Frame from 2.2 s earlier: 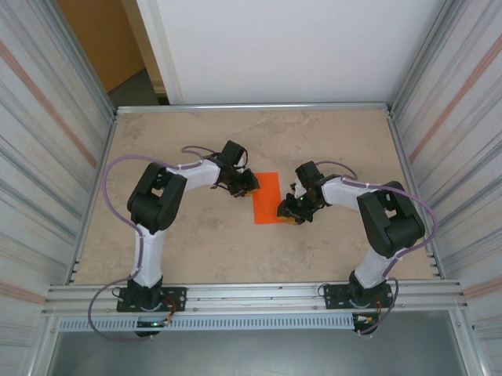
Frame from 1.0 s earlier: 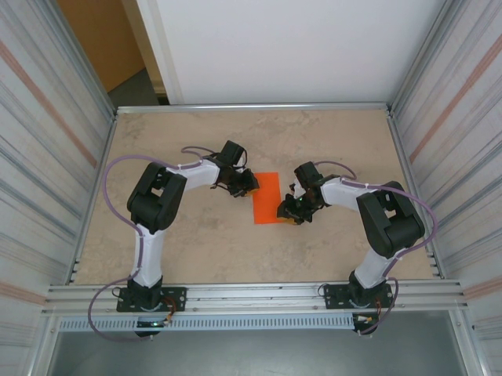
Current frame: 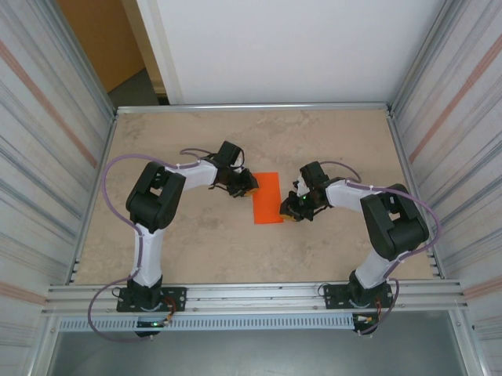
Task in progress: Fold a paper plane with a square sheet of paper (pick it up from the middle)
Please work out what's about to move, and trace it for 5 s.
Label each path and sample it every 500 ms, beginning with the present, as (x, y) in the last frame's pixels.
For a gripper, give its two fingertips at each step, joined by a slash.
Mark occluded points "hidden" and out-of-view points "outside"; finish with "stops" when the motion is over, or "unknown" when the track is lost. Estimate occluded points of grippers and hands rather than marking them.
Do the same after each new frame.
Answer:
robot's right gripper: (280, 214)/(282, 216) (278, 214)/(280, 216) (282, 215)/(282, 215) (280, 214)/(280, 214) (273, 208)/(273, 208) (276, 210)/(276, 210) (277, 211)/(277, 211) (263, 208)/(263, 208) (259, 204)/(259, 204) stops

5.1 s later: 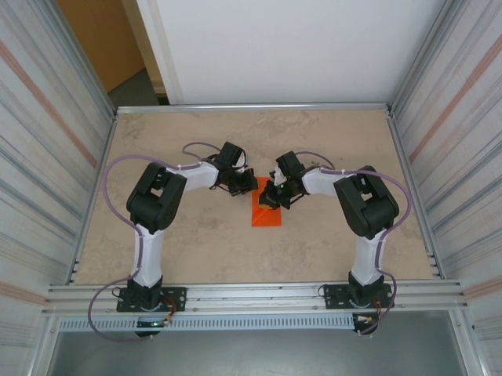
robot's left gripper: (257, 189)/(258, 189) (257, 189)/(258, 189) (257, 190)/(258, 189) (258, 189)/(258, 189) (246, 183)/(249, 181) (241, 187)/(242, 187) (255, 204)/(255, 204) (254, 204)/(254, 204) (255, 204)/(255, 204) (257, 202)/(257, 202) (270, 212)/(270, 212)
robot's right gripper: (259, 205)/(259, 205) (258, 205)/(258, 205) (258, 206)/(258, 206) (258, 206)/(258, 206) (254, 203)/(259, 206) (258, 206)/(259, 207) (259, 207)/(259, 207) (260, 206)/(260, 206) (269, 204)/(269, 204) stops

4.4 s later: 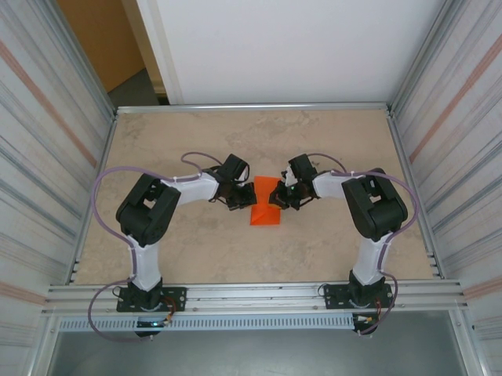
robot's left gripper: (255, 204)/(255, 204) (270, 209)/(270, 209) (268, 216)/(268, 216) (265, 216)/(265, 216) (262, 221)/(262, 221) (253, 225)/(253, 225) (260, 218)/(260, 218) stops
robot's right gripper: (270, 204)/(270, 204) (270, 204)/(270, 204) (270, 204)/(270, 204) (270, 204)/(270, 204) (270, 204)/(270, 204) (270, 204)/(270, 204) (271, 204)/(271, 204) (272, 197)/(272, 197) (265, 209)/(265, 209) (264, 212)/(264, 212) (287, 197)/(287, 197)

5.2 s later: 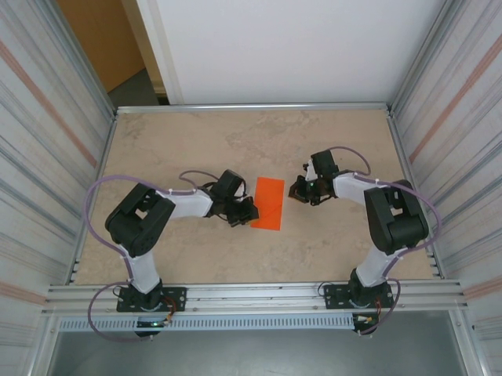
orange paper sheet: (267, 204) (267, 204) (267, 203) (267, 202) (267, 202) (267, 202) (267, 202) (267, 202) (263, 184) (258, 162) (258, 160)
robot's left gripper: (259, 219)/(259, 219) (260, 205)/(262, 204) (256, 205)/(258, 204) (256, 205)/(258, 204) (256, 205)/(257, 204) (256, 205)/(257, 204) (256, 205)/(257, 204) (254, 206)/(257, 204) (232, 194)/(245, 183) (248, 183)/(256, 172) (251, 174)/(254, 168)
robot's right gripper: (289, 195)/(289, 195) (281, 203)/(287, 208) (277, 205)/(282, 210) (273, 206)/(277, 209) (272, 204)/(274, 206) (270, 201)/(272, 203) (273, 204)/(275, 206) (274, 205)/(274, 205) (273, 176)/(273, 176) (265, 158)/(265, 158) (265, 157)/(265, 157)

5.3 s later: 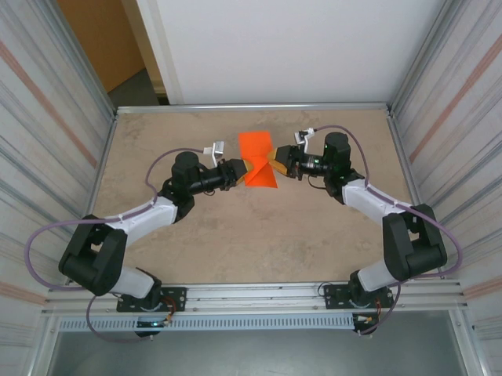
orange paper sheet: (257, 159) (246, 166) (235, 173) (240, 188) (241, 191) (241, 191) (244, 197) (254, 209) stops
robot's left gripper: (251, 170)/(252, 168) (242, 181)/(242, 181) (231, 182)/(231, 182) (245, 193)/(257, 198) (218, 190)/(237, 187) (185, 209)/(207, 198) (183, 207)/(204, 196) (192, 198)/(210, 184) (214, 213)/(232, 205) (226, 229)/(239, 223) (236, 234)/(243, 231)
robot's right gripper: (268, 156)/(270, 161) (290, 162)/(299, 169) (304, 171)/(316, 178) (315, 186)/(327, 194) (286, 195)/(302, 201) (232, 193)/(243, 195) (225, 200)/(236, 202) (247, 223)/(257, 220) (257, 206)/(267, 208) (259, 214)/(268, 217) (260, 214)/(267, 216)

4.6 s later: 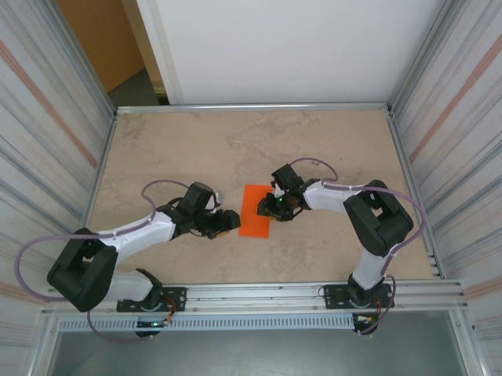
robot's left gripper: (229, 230)/(241, 225) (237, 235)/(244, 231) (243, 227)/(248, 224) (244, 220)/(247, 218) (245, 217)/(246, 217) (243, 214)/(243, 214) (247, 215)/(247, 215) (248, 215)/(248, 215) (248, 215)/(248, 215) (239, 207)/(243, 203) (249, 194)/(252, 191)
robot's right gripper: (259, 214)/(267, 216) (260, 214)/(267, 216) (260, 214)/(267, 216) (260, 214)/(266, 216) (262, 209)/(273, 211) (244, 221)/(257, 210) (248, 235)/(258, 222) (250, 233)/(259, 221) (251, 224)/(255, 219) (256, 223)/(256, 223) (257, 228)/(257, 228)

